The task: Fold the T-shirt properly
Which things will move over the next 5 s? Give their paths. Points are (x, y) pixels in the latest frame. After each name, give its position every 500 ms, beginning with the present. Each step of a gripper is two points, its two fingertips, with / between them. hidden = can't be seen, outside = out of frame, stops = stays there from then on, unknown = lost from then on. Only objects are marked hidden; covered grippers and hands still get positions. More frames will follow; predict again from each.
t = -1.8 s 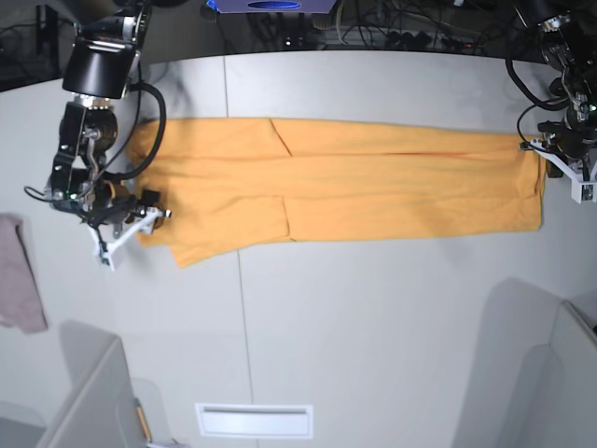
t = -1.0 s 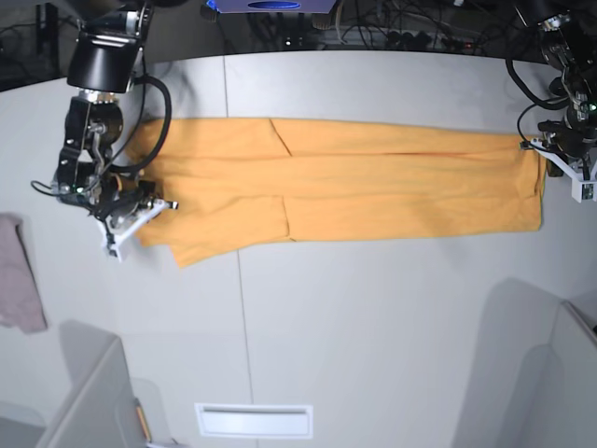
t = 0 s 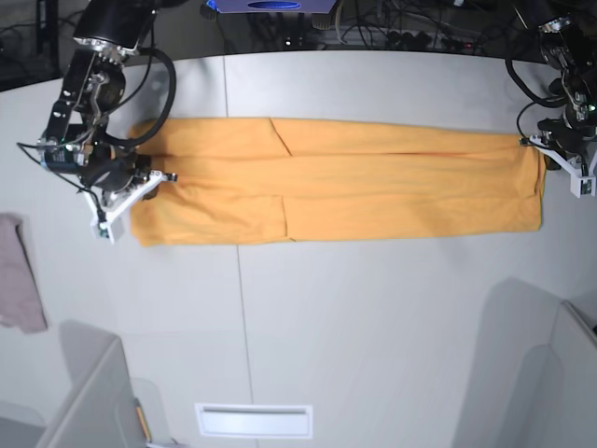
orange T-shirt: (331, 181) (331, 181) (331, 181) (336, 182) (342, 182) (342, 182) (342, 182) (342, 182) (344, 182) (352, 180) (351, 179)
robot's left gripper: (547, 164)/(546, 164) (546, 164)/(545, 164) (545, 164)/(544, 164) (539, 165)/(539, 165) (540, 164)/(539, 164) (587, 169)/(587, 169) (585, 169)/(545, 172) (557, 187)/(518, 189) (544, 196)/(516, 199) (538, 192)/(536, 192) (527, 181)/(524, 180)
robot's right gripper: (151, 198)/(151, 198) (159, 168)/(159, 168) (170, 170)/(162, 169) (193, 182)/(193, 182) (211, 199)/(211, 199) (197, 207)/(197, 207) (196, 201)/(196, 201) (197, 201)/(197, 201) (197, 201)/(197, 201) (198, 194)/(198, 194) (183, 199)/(182, 199)

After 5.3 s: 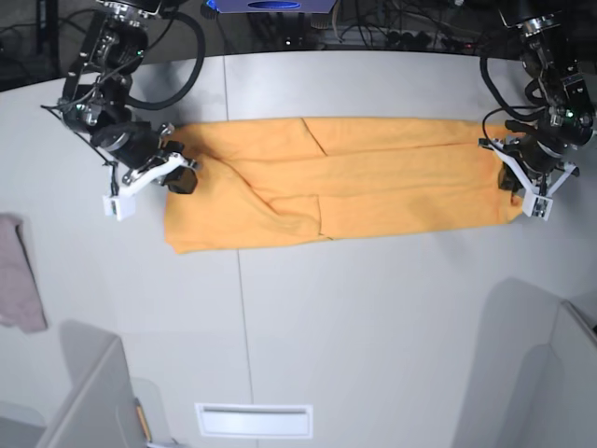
orange T-shirt: (342, 179) (324, 180) (312, 181) (307, 181) (306, 181) (305, 181) (305, 181) (305, 181) (302, 183) (299, 183) (304, 183)
robot's left gripper: (502, 183)/(498, 182) (445, 198)/(442, 197) (377, 207)/(374, 206) (348, 200)/(345, 199) (344, 212)/(341, 211) (343, 208)/(339, 207) (331, 210)/(294, 200) (342, 207)/(342, 207) (414, 167)/(413, 167) (407, 170)/(407, 170) (392, 175)/(392, 175)
robot's right gripper: (186, 195)/(186, 195) (189, 190)/(188, 190) (189, 190)/(188, 190) (189, 190)/(188, 190) (189, 190)/(188, 190) (189, 191)/(188, 191) (189, 191)/(188, 191) (187, 191)/(187, 191) (187, 191)/(186, 191) (186, 191)/(186, 191) (177, 208)/(177, 208)

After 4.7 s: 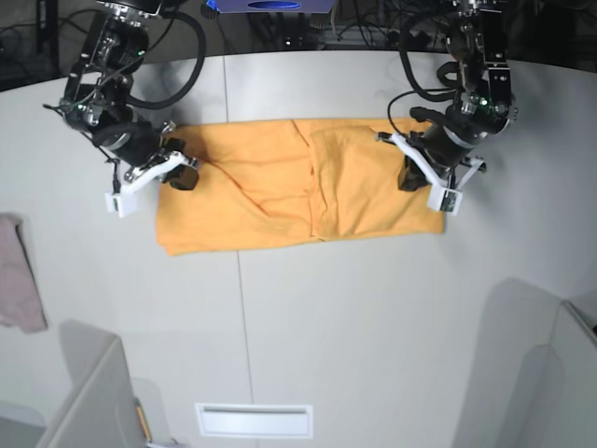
orange T-shirt: (299, 182) (308, 183) (316, 184) (313, 184) (309, 185) (301, 189) (299, 197) (323, 197) (333, 196) stops
robot's left gripper: (396, 183)/(396, 183) (412, 183)/(412, 183) (490, 198)/(489, 198) (554, 165)/(554, 165) (528, 175)/(528, 175) (477, 168)/(477, 168) (418, 192)/(418, 192) (398, 195)/(397, 194) (396, 192)/(396, 192) (408, 183)/(408, 183) (495, 180)/(495, 180)
robot's right gripper: (187, 191)/(187, 191) (188, 211)/(169, 201) (170, 201)/(149, 183) (230, 186)/(207, 173) (230, 184)/(225, 180) (194, 196)/(191, 194) (208, 223)/(205, 222) (288, 225)/(284, 225) (330, 223)/(326, 223) (366, 207)/(334, 206) (394, 206)/(361, 209)

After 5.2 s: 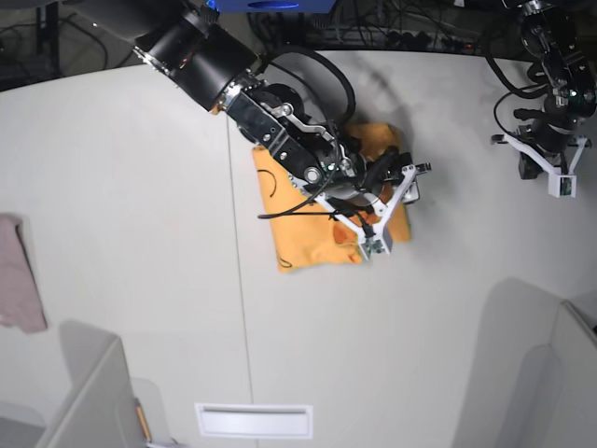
orange T-shirt: (334, 197) (334, 196) (334, 196) (335, 196) (336, 196) (336, 196) (336, 196) (341, 192) (347, 188) (345, 178) (324, 173)
robot's left gripper: (520, 174)/(520, 174) (537, 169)/(536, 169) (541, 162)/(541, 162) (540, 163)/(539, 163) (513, 161)/(512, 161) (473, 182)/(449, 180) (434, 182)/(385, 173) (403, 187)/(361, 186) (384, 178)/(378, 178) (392, 178)/(387, 174) (349, 182)/(346, 176)
robot's right gripper: (408, 204)/(376, 210) (433, 209)/(401, 225) (308, 235)/(308, 235) (360, 233)/(360, 233) (373, 256)/(373, 256) (220, 223)/(220, 223) (201, 187)/(201, 187) (202, 188)/(202, 188) (194, 190)/(194, 189) (133, 176)/(132, 175) (91, 128)/(91, 128)

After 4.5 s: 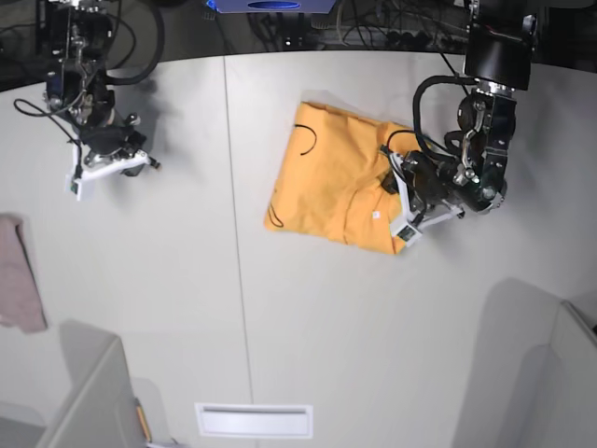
orange T-shirt: (345, 178) (324, 173) (302, 168) (286, 165) (287, 167) (289, 170) stops
robot's left gripper: (392, 178)/(387, 174) (349, 182)/(346, 176) (320, 183)/(320, 176) (305, 202)/(307, 196) (302, 205)/(304, 199) (293, 266)/(297, 219) (308, 293)/(300, 247) (392, 202)/(392, 201) (424, 100)/(423, 99) (416, 28)/(415, 28) outside
robot's right gripper: (133, 176)/(132, 175) (91, 128)/(91, 128) (103, 110)/(103, 110) (103, 111)/(103, 111) (103, 113)/(102, 113) (114, 120)/(114, 120) (106, 130)/(106, 130) (108, 135)/(108, 134) (92, 104)/(92, 104) (122, 32)/(122, 32) outside

